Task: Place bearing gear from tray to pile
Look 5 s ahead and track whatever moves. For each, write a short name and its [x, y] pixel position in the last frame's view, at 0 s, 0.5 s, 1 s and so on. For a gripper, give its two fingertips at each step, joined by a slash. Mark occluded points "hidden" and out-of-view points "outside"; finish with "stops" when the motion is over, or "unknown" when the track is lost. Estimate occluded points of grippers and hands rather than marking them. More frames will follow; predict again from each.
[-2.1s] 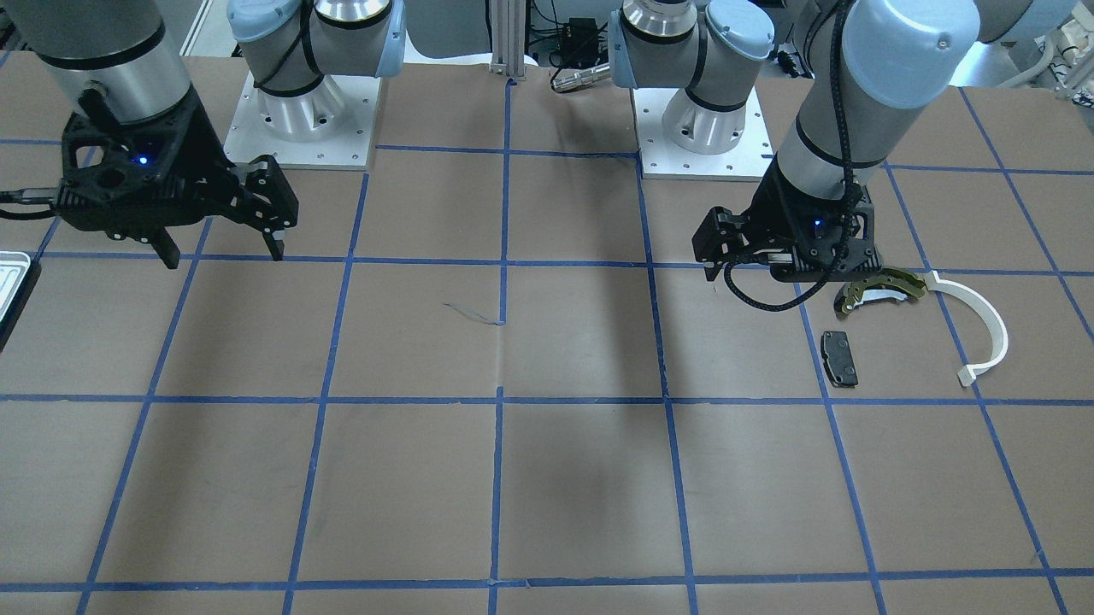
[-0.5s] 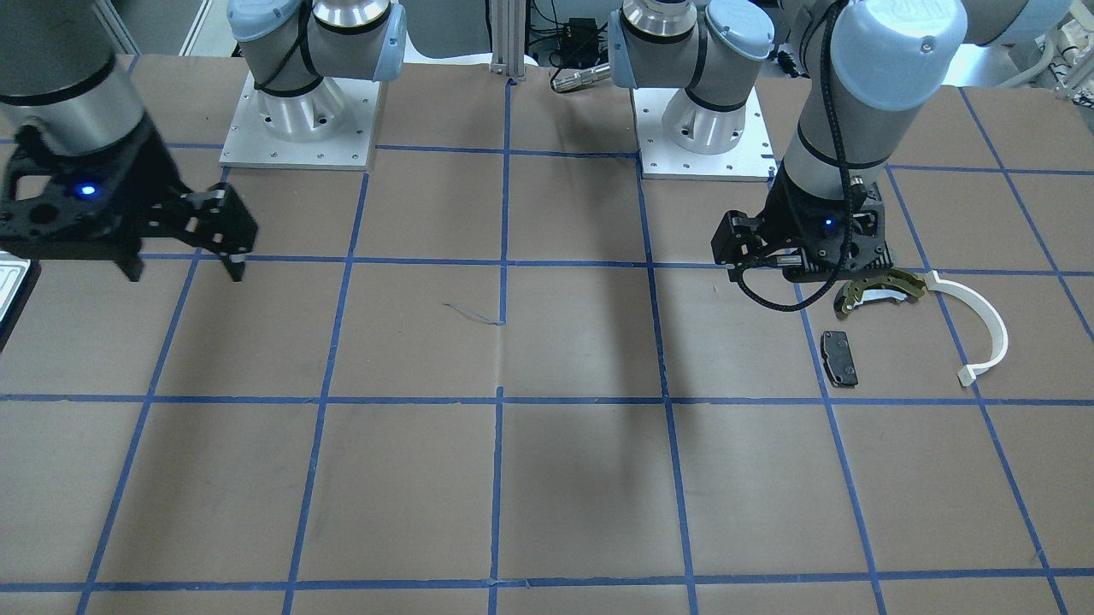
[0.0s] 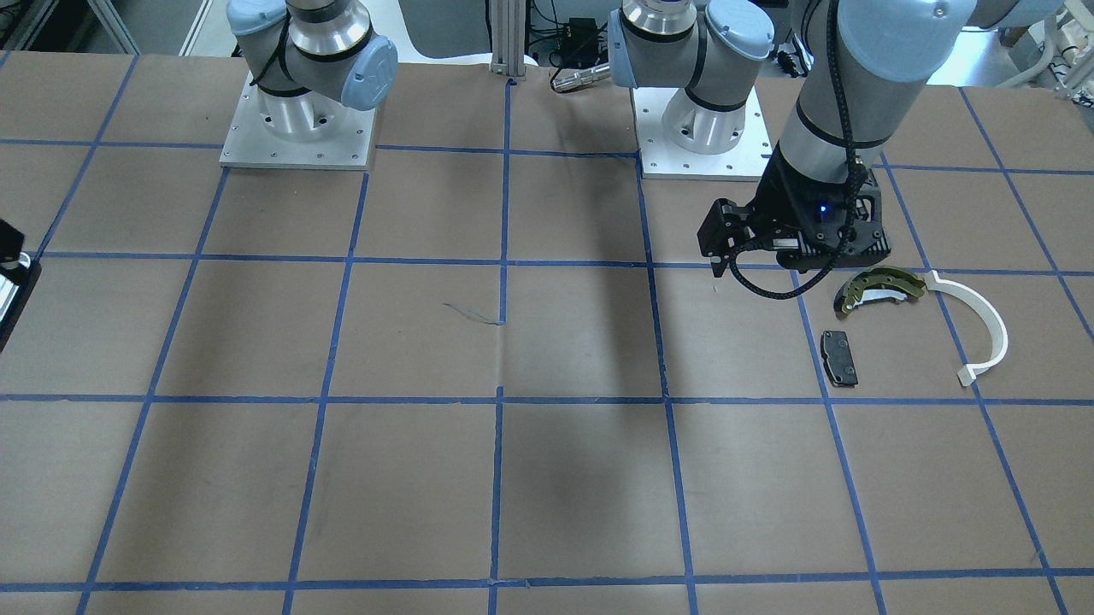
robot's left gripper: [796, 270]/[719, 273] [778, 258]/[702, 257] [780, 252]/[705, 251] [781, 252]/[706, 252] [780, 253]/[706, 254] [791, 253]/[716, 255] stops
robot's right gripper: [22, 280]/outside outside outside outside outside outside outside outside outside outside [133, 409]/[112, 411]

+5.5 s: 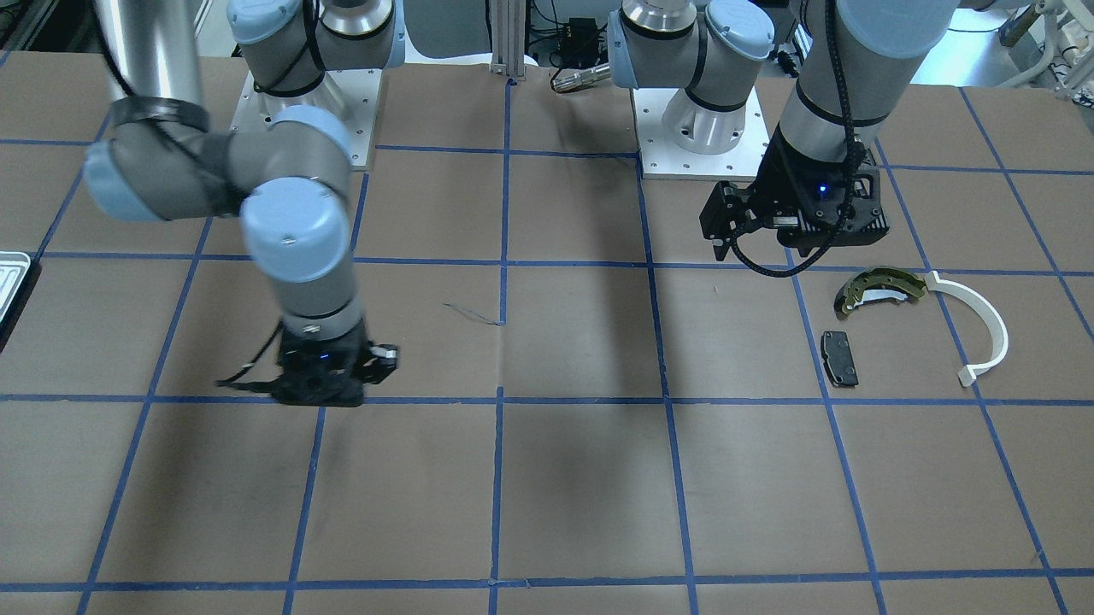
small black bearing gear: hidden [530, 328] [538, 348] [540, 354] [540, 354] hidden hidden hidden hidden hidden hidden
robot's left gripper: [795, 253]/[720, 256] [794, 254]/[718, 257] [792, 259]/[717, 262] [759, 274]/[687, 279] [648, 302]/[580, 305] [587, 337]/[524, 337] [577, 348]/[518, 348] [567, 351]/[528, 351] [560, 349]/[527, 349] [552, 350]/[538, 350] [608, 363]/[592, 363]
robot's right gripper: [399, 378]/[381, 378] [528, 321]/[513, 321] [539, 338]/[496, 338] [421, 373]/[348, 374] [160, 366]/[83, 360] outside outside outside outside outside outside

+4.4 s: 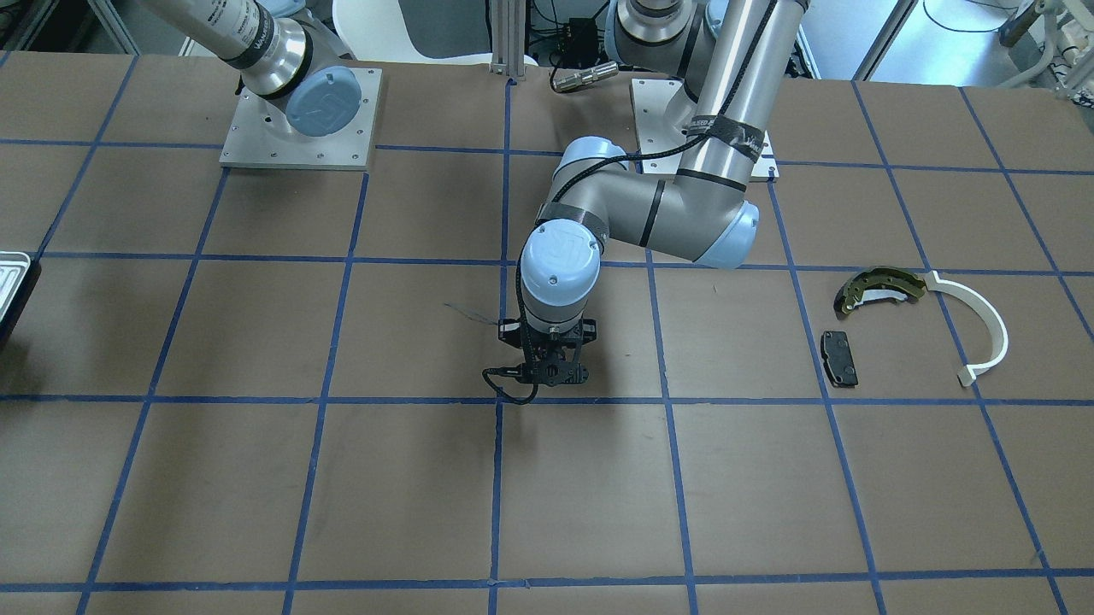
small black bearing gear: hidden hidden hidden hidden [928, 360] [907, 360] [885, 360] hidden hidden hidden hidden
robot's left gripper: [553, 349]/[534, 349] [586, 356]/[571, 357] [739, 389]/[722, 389] [920, 381]/[904, 379] [937, 362]/[922, 361] [896, 357]/[882, 355] [887, 352]/[874, 351] [918, 350]/[870, 345] [941, 360]/[881, 354] [874, 370]/[805, 369] [699, 357]/[628, 358]
robot's right gripper: outside outside outside [9, 372]/outside [197, 410]/[177, 410] [427, 372]/[409, 372] [521, 329]/[505, 330] [549, 332]/[530, 334] [528, 365]/[468, 371] [375, 344]/[292, 347] [316, 290]/[220, 288]

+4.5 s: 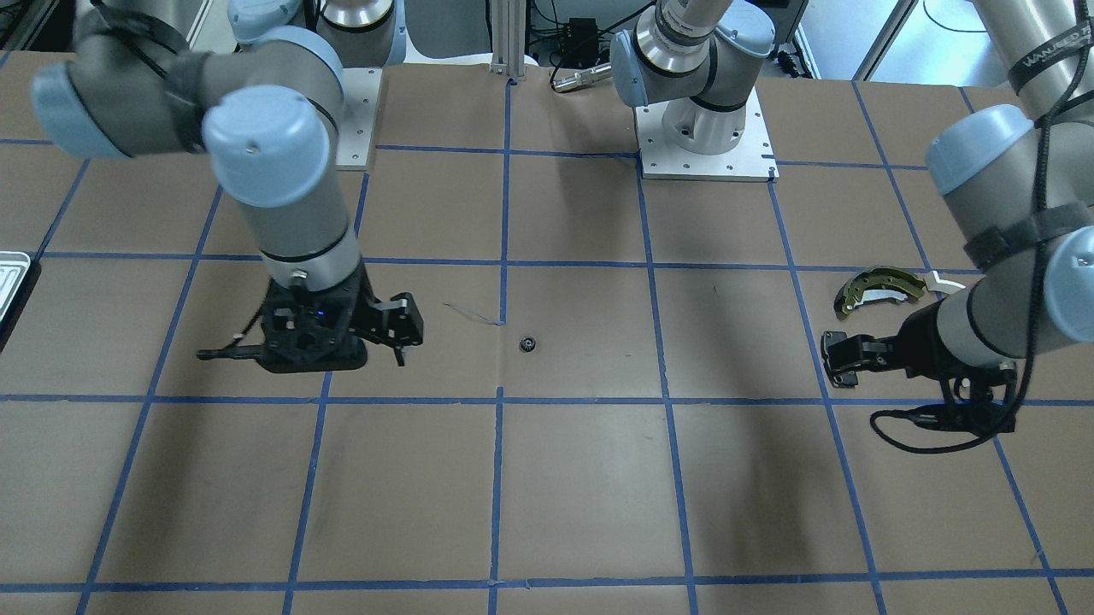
robot's left gripper: [867, 370]/[797, 370] [691, 356]/[621, 357] [602, 347]/[538, 349] [568, 339]/[510, 342] [558, 334]/[505, 338] [550, 336]/[505, 340] [537, 338]/[518, 339] [538, 341]/[523, 342] [645, 360]/[628, 362] [818, 371]/[802, 372] [921, 359]/[907, 360]
robot's right gripper: [370, 340]/[286, 343] [315, 289]/[218, 287] [319, 269]/[225, 270] [307, 259]/[214, 259] stops

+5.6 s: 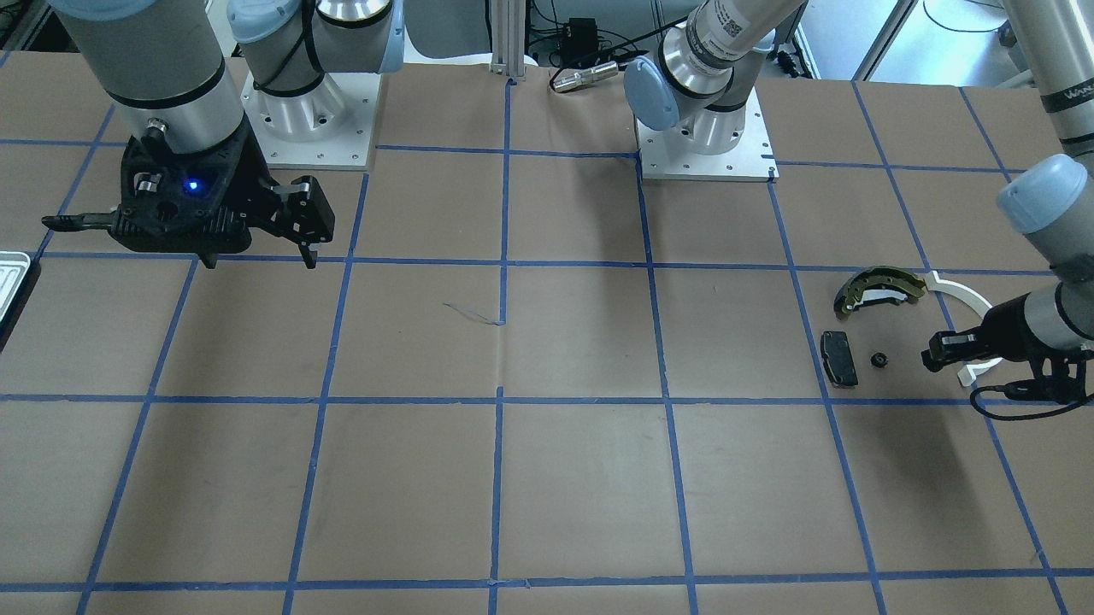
small black bearing gear: [928, 359] [913, 357] [901, 356] stops
robot's left gripper: [936, 360]/[923, 360] [920, 358]/[907, 358] [908, 356]/[896, 355] [901, 352]/[889, 352] [910, 352]/[884, 351] [956, 350]/[901, 349] [983, 329]/[915, 327] [896, 304]/[815, 301] [800, 259]/[718, 249] [781, 224]/[702, 214] [783, 207]/[704, 197]
robot's right gripper: [310, 261]/[218, 261] [310, 262]/[218, 261] [310, 262]/[219, 262] [310, 262]/[218, 262] [310, 262]/[219, 262] [310, 262]/[218, 262] [310, 262]/[218, 262] [290, 269]/[197, 266] [270, 257]/[175, 252] stops

